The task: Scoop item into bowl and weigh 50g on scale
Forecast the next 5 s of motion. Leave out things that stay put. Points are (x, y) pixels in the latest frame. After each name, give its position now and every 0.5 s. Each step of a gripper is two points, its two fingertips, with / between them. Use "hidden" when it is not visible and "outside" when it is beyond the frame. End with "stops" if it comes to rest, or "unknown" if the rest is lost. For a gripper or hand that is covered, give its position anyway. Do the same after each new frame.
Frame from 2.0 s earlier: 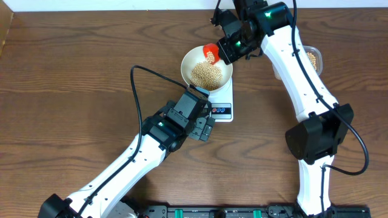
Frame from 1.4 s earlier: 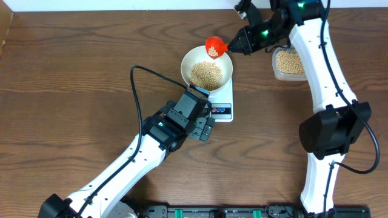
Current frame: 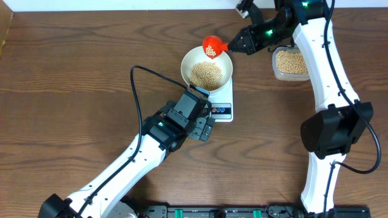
red plastic scoop: (218, 47) (218, 46) (218, 48) (216, 52) (214, 56) (215, 55) (228, 46) (229, 45) (227, 45) (259, 44) (314, 52)
robot's right gripper: (230, 47)/(230, 47) (230, 46)/(230, 46) (227, 50)/(227, 50) (221, 56)/(221, 56) (221, 57)/(221, 57) (219, 57)/(219, 57) (239, 47)/(239, 47) (240, 46)/(240, 46) (238, 47)/(238, 47) (281, 41)/(281, 41) (325, 52)/(325, 52)

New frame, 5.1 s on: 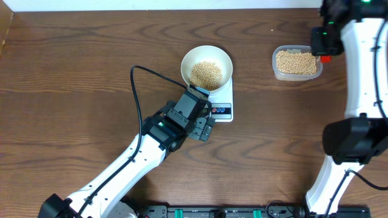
red plastic scoop: (326, 53) hidden (234, 28) (220, 50) (212, 64) (210, 67) (205, 72) (209, 68) (215, 61) (220, 53) (235, 48)
robot's right gripper: (325, 52)/(325, 52) (306, 38)/(306, 38) (242, 32)/(242, 32) (220, 58)/(220, 58) (217, 69)/(217, 69) (214, 71)/(214, 71) (210, 76)/(210, 76) (213, 73)/(213, 73) (222, 63)/(222, 63) (230, 54)/(230, 54) (243, 51)/(243, 51)

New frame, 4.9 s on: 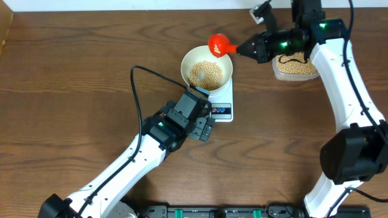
red plastic scoop: (225, 47) (273, 51) hidden hidden hidden (301, 70) stops
robot's right gripper: (238, 50)/(238, 50) (289, 50)/(289, 50) (315, 59)/(315, 59) (310, 55)/(310, 55) (297, 64)/(303, 69) (296, 60)/(320, 77) (301, 103)/(335, 105) (308, 120)/(347, 118) (299, 118)/(339, 111) (284, 127)/(319, 118) (284, 125)/(319, 116)

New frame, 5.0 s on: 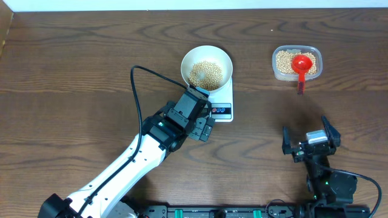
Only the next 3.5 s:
robot's left gripper: (181, 109)/(208, 122) (181, 109)/(208, 122) (181, 109)/(208, 122) (163, 91)/(193, 102) (115, 87)/(149, 92) (114, 116)/(147, 119) (113, 121)/(145, 124) (114, 121)/(146, 124)

